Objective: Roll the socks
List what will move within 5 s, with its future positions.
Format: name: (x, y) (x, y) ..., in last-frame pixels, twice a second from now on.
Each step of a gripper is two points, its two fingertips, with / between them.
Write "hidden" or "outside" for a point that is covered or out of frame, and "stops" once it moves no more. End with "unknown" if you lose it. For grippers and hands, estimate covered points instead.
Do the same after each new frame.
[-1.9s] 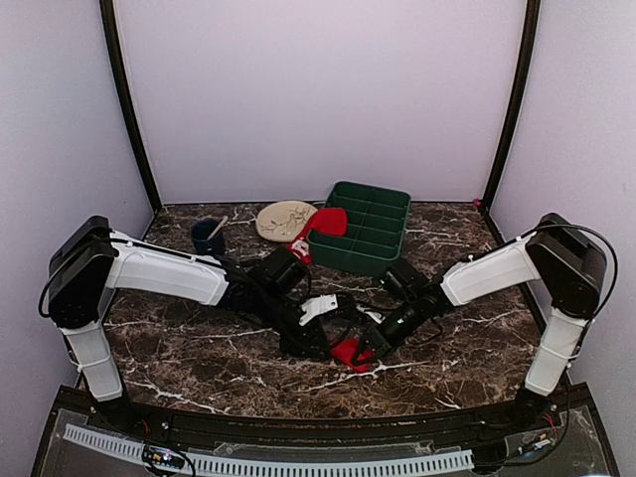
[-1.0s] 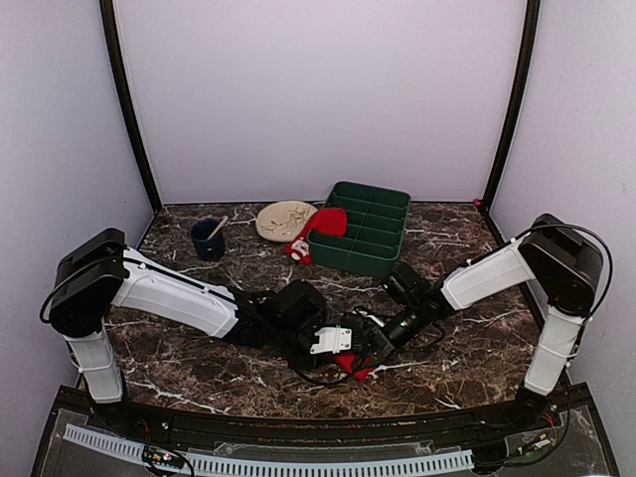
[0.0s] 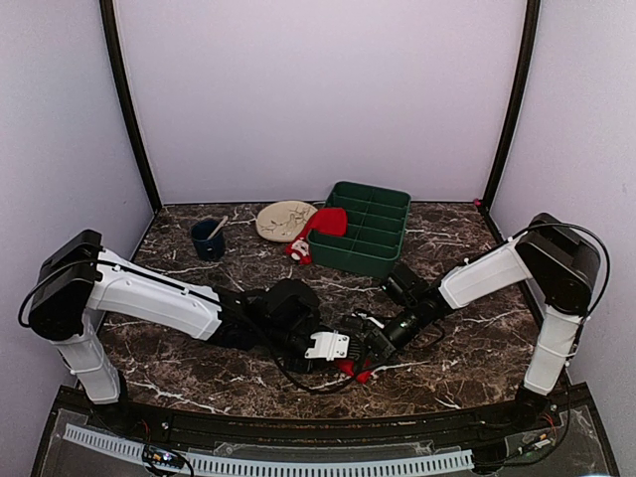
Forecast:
rolled red sock: (353, 366) (354, 366) (358, 369) (359, 371) (357, 370) (344, 367) (333, 356) (331, 360) (330, 361) hidden hidden
robot's left gripper: (337, 348)/(334, 366) (344, 352)/(341, 370) (348, 357)/(344, 373) (348, 367)/(347, 369) (346, 366)/(345, 368) (326, 361)/(326, 364) (321, 353)/(320, 355) (321, 357)/(321, 359) (322, 359)/(322, 361) stops
robot's right gripper: (355, 370)/(356, 370) (354, 371)/(355, 371) (356, 374)/(356, 374) (356, 376)/(358, 376) (355, 374)/(359, 374) (353, 355)/(358, 355) (362, 336)/(369, 333) (369, 333)/(377, 325) (355, 363)/(363, 346) (336, 380)/(342, 357) (339, 380)/(342, 355)

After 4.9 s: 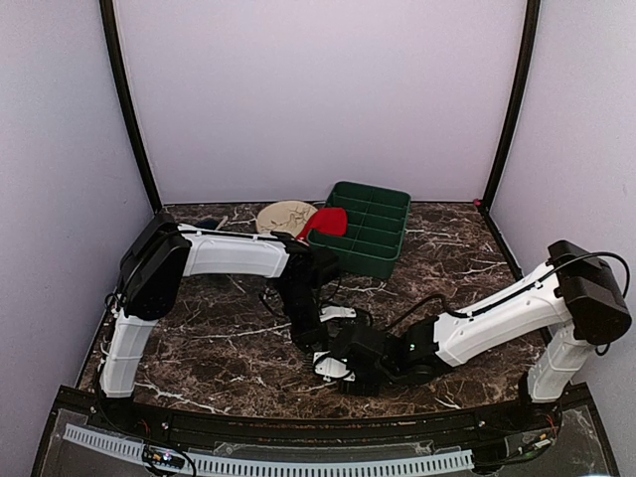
rolled red sock: hidden hidden (329, 361) (328, 358) (328, 356) (330, 335) (328, 269) (353, 230) (368, 224) (367, 244) (365, 252)
robot's left gripper: (323, 363)/(323, 365) (323, 363)/(323, 365) (322, 361)/(322, 364) (316, 349)/(319, 354) (307, 327)/(310, 332) (295, 303)/(299, 309) (290, 276)/(296, 282) (293, 269)/(299, 275) (298, 266)/(304, 272) (303, 261)/(310, 266) (305, 260)/(313, 264)
robot's right gripper: (339, 381)/(342, 356) (337, 373)/(339, 350) (336, 369)/(337, 360) (334, 366)/(335, 359) (334, 365)/(336, 360) (339, 351)/(341, 348) (331, 284)/(333, 281) (354, 232)/(356, 230) (371, 231)/(373, 228) (375, 252)/(377, 249) (374, 262)/(375, 260)

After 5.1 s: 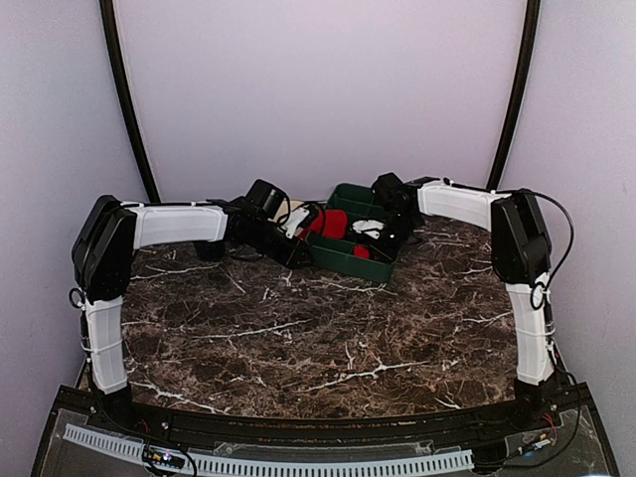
red Santa sock: (318, 232) (324, 226) (330, 221) stops
green divided tray: (359, 233) (369, 232) (380, 231) stops
robot's right gripper: (371, 265)/(373, 263) (374, 269)/(376, 266) (372, 264)/(379, 256) (374, 260)/(383, 250) (375, 248)/(385, 238) (363, 221)/(377, 211) (360, 199)/(376, 196) (361, 205)/(374, 207) (357, 210)/(368, 213) (358, 210)/(363, 211) (360, 206)/(360, 206)

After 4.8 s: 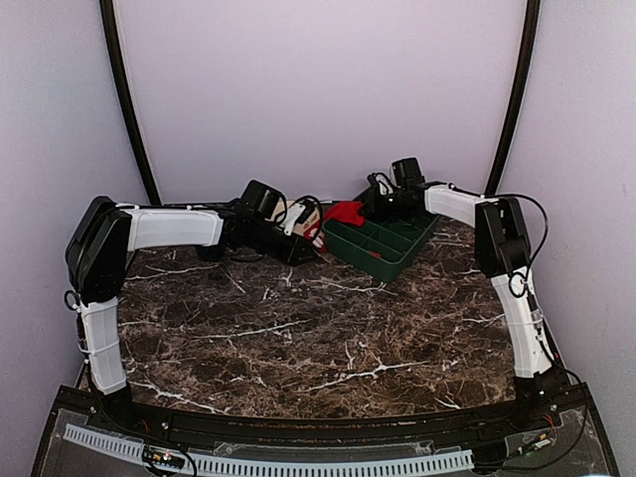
red Santa sock: (330, 222) (332, 209) (314, 212) (304, 272) (273, 329) (271, 347) (291, 343) stops
robot's left gripper: (306, 254)/(315, 257) (294, 241)/(303, 244) (251, 232)/(263, 234) (214, 240)/(228, 240) (199, 234)/(213, 232) (197, 237)/(211, 236) (227, 251)/(238, 254) (278, 286)/(285, 293) (273, 292)/(280, 301) (276, 324)/(282, 332) (272, 342)/(277, 349)
robot's right gripper: (359, 213)/(359, 213) (356, 184)/(356, 184) (316, 185)/(316, 185) (303, 235)/(303, 235) (266, 298)/(266, 298) (285, 308)/(285, 308) (310, 299)/(316, 293) (325, 277)/(339, 263) (330, 217)/(352, 207) (307, 274)/(313, 270) (306, 313)/(313, 309)

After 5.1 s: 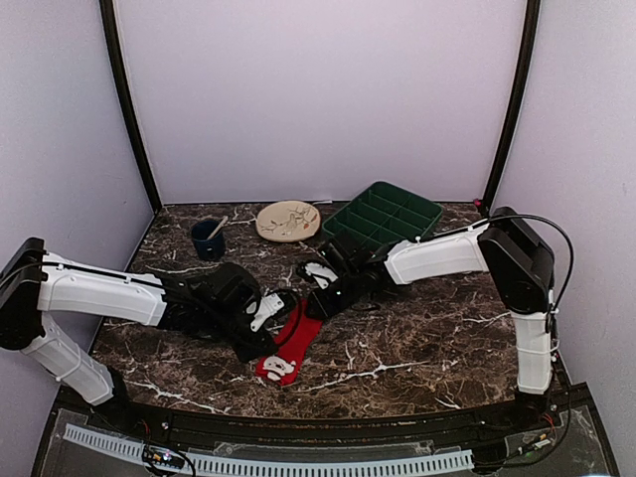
robot's left gripper: (272, 345)/(277, 351) (270, 358)/(274, 363) (274, 358)/(278, 363) (272, 322)/(281, 333) (266, 349)/(275, 362) (266, 362)/(273, 376) (272, 364)/(277, 379) (274, 369)/(277, 382) (281, 371)/(283, 378) (294, 376)/(294, 378) (286, 379)/(286, 381)
robot's right gripper: (306, 315)/(314, 312) (295, 314)/(302, 310) (284, 308)/(293, 303) (284, 302)/(299, 293) (316, 316)/(331, 300) (326, 335)/(341, 317) (326, 337)/(341, 318) (327, 339)/(342, 319) (330, 338)/(345, 318) (333, 332)/(349, 312) (351, 343)/(366, 322)

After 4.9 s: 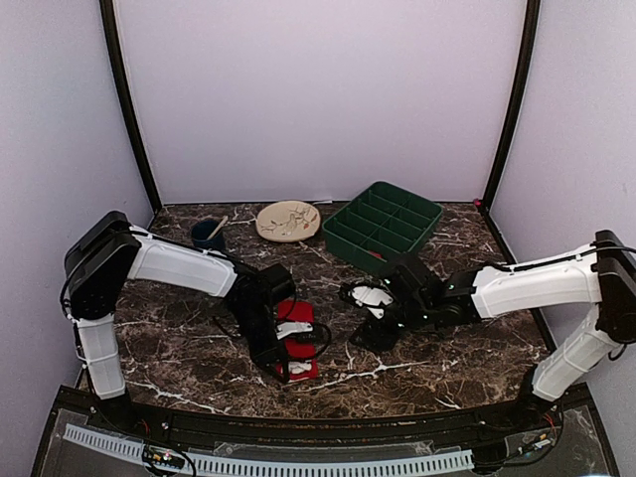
robot's left gripper: (286, 380)/(286, 381) (290, 377)/(291, 377) (292, 378)/(292, 379) (292, 380)/(292, 380) (293, 380)/(294, 380) (293, 380)/(293, 380) (294, 380)/(294, 380) (293, 380)/(294, 379) (293, 368)/(295, 370) (291, 329)/(295, 332) (278, 318)/(281, 320)
robot's right gripper: (350, 341)/(366, 320) (334, 369)/(346, 340) (315, 388)/(323, 349) (314, 387)/(316, 355) (309, 388)/(309, 367) (311, 391)/(310, 372) (312, 385)/(311, 370) (311, 377)/(311, 372) (314, 372)/(314, 368) (312, 370)/(312, 368) (306, 367)/(306, 366)

